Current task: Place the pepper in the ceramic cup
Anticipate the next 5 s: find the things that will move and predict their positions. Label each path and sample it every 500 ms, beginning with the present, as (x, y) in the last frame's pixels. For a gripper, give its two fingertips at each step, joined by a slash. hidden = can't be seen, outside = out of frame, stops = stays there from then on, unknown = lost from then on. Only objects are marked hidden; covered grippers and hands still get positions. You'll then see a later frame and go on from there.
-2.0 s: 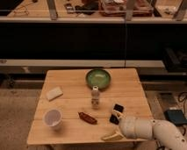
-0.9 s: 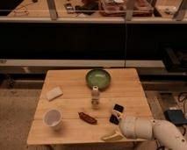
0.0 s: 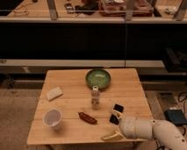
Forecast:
robot's right gripper: (102, 134)/(109, 110) (103, 132)/(109, 108) (98, 121)/(104, 98) (98, 121)/(104, 98) (93, 116)/(99, 94) (84, 112)/(90, 91) (76, 113)/(83, 92) (74, 116)/(82, 96) (72, 120)/(81, 101) (74, 121)/(82, 103) (77, 123)/(85, 105)

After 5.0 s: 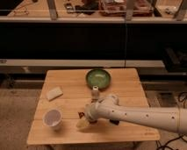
dark red pepper: (88, 118) (86, 118) (84, 116) (82, 103) (80, 92) (71, 91) (63, 92) (57, 92) (55, 94) (48, 100) (41, 107)
robot's right gripper: (77, 123)/(85, 105) (79, 121)/(84, 110) (78, 113)/(79, 111) (79, 97)/(80, 96) (80, 86)/(80, 84) (67, 84)/(67, 82) (55, 84)/(55, 82) (55, 88)/(55, 86) (50, 90)/(50, 88) (33, 100)/(34, 99) (36, 102)/(36, 101)

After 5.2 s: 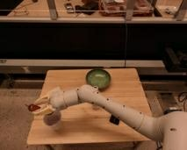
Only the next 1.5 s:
dark red pepper: (38, 110) (40, 113) (42, 114) (44, 114)
robot's right gripper: (35, 105)/(35, 104) (37, 110)/(37, 108) (37, 114)/(38, 107) (42, 118)/(44, 101)

